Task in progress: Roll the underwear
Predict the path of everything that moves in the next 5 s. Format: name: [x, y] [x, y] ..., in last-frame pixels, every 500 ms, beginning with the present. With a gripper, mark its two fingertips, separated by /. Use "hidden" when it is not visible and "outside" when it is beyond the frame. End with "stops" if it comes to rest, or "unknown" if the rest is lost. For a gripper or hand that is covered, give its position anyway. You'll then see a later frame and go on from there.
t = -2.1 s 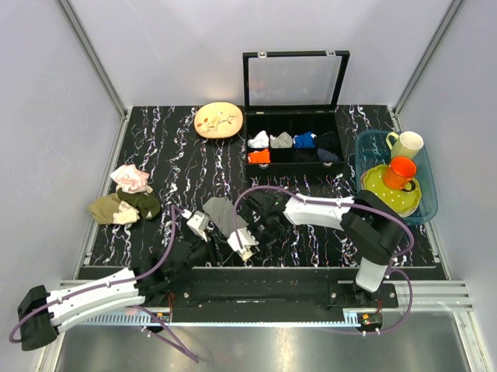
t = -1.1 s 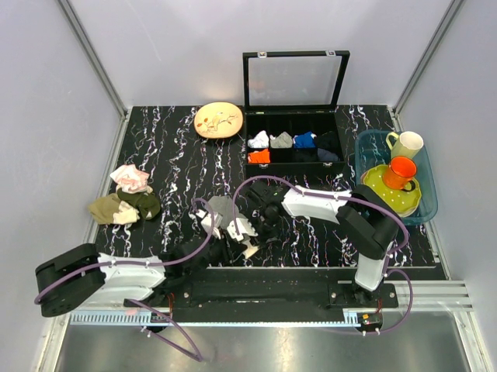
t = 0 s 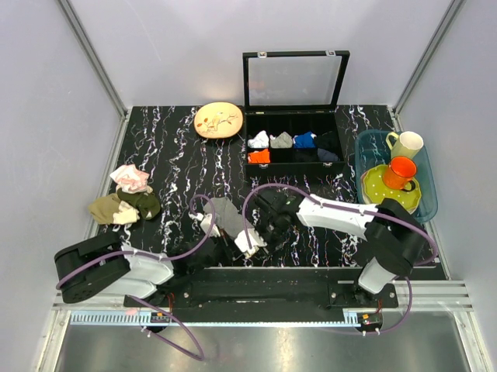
grey underwear with cream waistband: [235, 225] [235, 225] [234, 225] [232, 224] [243, 232] [251, 228] [255, 225] [255, 222] [254, 221] [249, 218] [252, 221]
robot's left gripper: [247, 247]/[247, 247] [246, 249]/[247, 249] [248, 249]/[248, 249] [238, 242]/[247, 240] [208, 229]/[225, 229] [214, 229]/[234, 237] [238, 249]/[250, 268] [254, 242]/[262, 259] [257, 249]/[258, 249] [252, 248]/[252, 248] [247, 244]/[247, 244]
robot's right gripper: [263, 253]/[256, 244] [261, 253]/[253, 243] [261, 251]/[252, 240] [250, 244]/[250, 244] [262, 254]/[262, 253] [272, 248]/[272, 248] [268, 247]/[268, 247] [265, 246]/[265, 245] [265, 246]/[265, 245] [265, 232]/[264, 229] [281, 224]/[277, 212]

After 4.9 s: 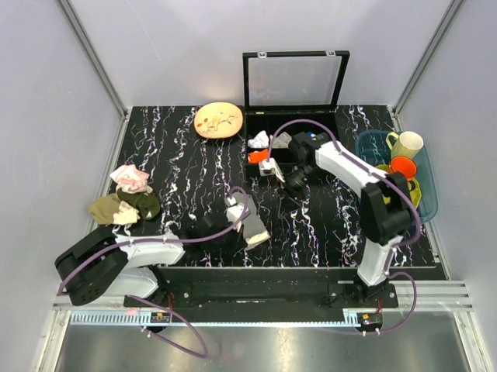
grey underwear with cream waistband: [252, 222] [251, 219] [251, 216] [252, 216] [259, 222] [262, 224] [263, 224] [264, 223] [269, 221] [269, 216] [264, 214]
robot's left gripper: [247, 244]/[247, 244] [250, 241]/[250, 241] [249, 238]/[249, 238] [240, 229]/[245, 230] [236, 227]/[246, 240] [251, 234]/[260, 249] [256, 236]/[260, 245] [260, 243]/[260, 243] [269, 238]/[269, 238] [269, 237]/[269, 237] [262, 236]/[265, 236]
robot's right gripper: [279, 216]/[278, 210] [268, 248]/[258, 235] [264, 242]/[256, 231] [260, 235]/[259, 233] [264, 243]/[263, 241] [265, 242]/[264, 241] [263, 242]/[263, 240] [270, 227]/[269, 221] [289, 221]/[286, 204] [278, 245]/[269, 230] [271, 233]/[269, 230]

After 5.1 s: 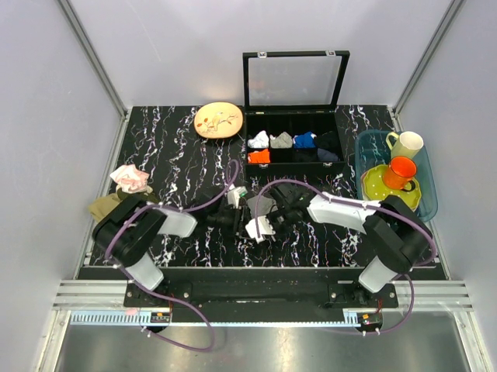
grey underwear with cream waistband: [263, 214] [266, 225] [269, 228] [272, 227] [277, 226] [281, 221] [281, 216] [280, 216] [279, 222] [287, 225] [289, 226]
robot's left gripper: [256, 237]/[259, 237] [249, 250]/[255, 258] [258, 234]/[264, 247] [264, 237]/[267, 244] [271, 238]/[271, 238] [274, 233]/[274, 233] [273, 231]/[273, 231] [269, 226]/[272, 227] [243, 221]/[251, 230] [273, 225]/[276, 240] [276, 227]/[278, 240]
robot's right gripper: [270, 232]/[269, 230] [268, 238]/[267, 236] [271, 238]/[270, 236] [272, 237]/[272, 235] [281, 229]/[282, 222] [300, 227]/[300, 216] [291, 244]/[281, 225] [282, 230]/[279, 224] [284, 231]/[282, 228] [288, 235]/[287, 233] [289, 236]/[288, 234]

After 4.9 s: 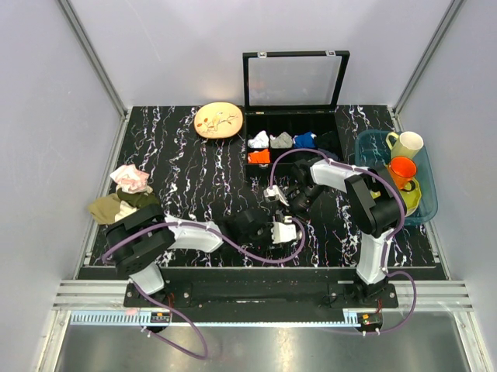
grey underwear with cream waistband: [289, 226] [292, 227] [297, 230] [301, 233] [299, 234] hidden hidden hidden [299, 232] stops
robot's left gripper: [275, 227]/[277, 240] [282, 234]/[282, 234] [283, 238]/[283, 238] [288, 242]/[288, 242] [291, 242]/[291, 243] [289, 241]/[292, 242] [277, 216]/[285, 219] [293, 217]/[296, 218] [284, 224]/[284, 224] [269, 216]/[277, 219] [260, 229]/[267, 239]
robot's right gripper: [289, 236]/[288, 234] [292, 237]/[291, 231] [313, 217]/[316, 206] [321, 228]/[323, 210] [309, 254]/[302, 235] [303, 246]/[299, 236] [300, 239]/[299, 235] stops

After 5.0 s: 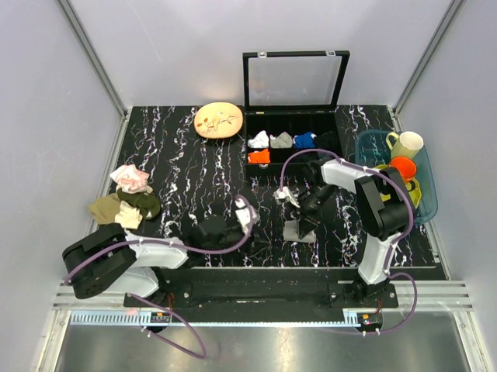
grey underwear with cream waistband: [299, 232] [301, 232] [301, 232] [305, 232] [306, 232] [307, 234] [308, 234] [308, 235] [303, 236] [299, 214] [285, 146]
robot's left gripper: [264, 230]/[271, 242] [288, 232]/[290, 247] [288, 228]/[290, 242] [291, 233]/[291, 234] [293, 232]/[293, 233] [295, 232]/[295, 233] [295, 232]/[295, 233] [294, 233]/[294, 234] [282, 232]/[285, 238] [245, 199]/[254, 211] [205, 196]/[225, 217]
robot's right gripper: [300, 237]/[299, 235] [300, 236]/[299, 234] [300, 236]/[300, 234] [303, 236]/[302, 232] [309, 226]/[310, 216] [307, 231]/[310, 222] [304, 231]/[308, 223] [302, 234]/[305, 230] [303, 235]/[303, 235] [300, 214]/[300, 214] [287, 145]/[287, 145]

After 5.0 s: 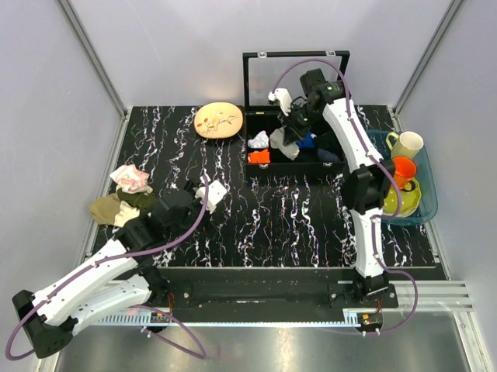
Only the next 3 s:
grey underwear with cream waistband: [285, 145] [284, 148] [281, 154] stops
robot's left gripper: [205, 196]/[225, 217] [202, 194]/[222, 215] [202, 194]/[222, 216] [202, 194]/[223, 216] [201, 194]/[222, 214] [177, 182]/[202, 188] [146, 179]/[173, 173]
robot's right gripper: [286, 142]/[286, 142] [286, 145]/[286, 145] [283, 159]/[283, 159] [281, 163]/[283, 161] [282, 153]/[291, 142] [300, 151]/[316, 130] [326, 158]/[351, 155]

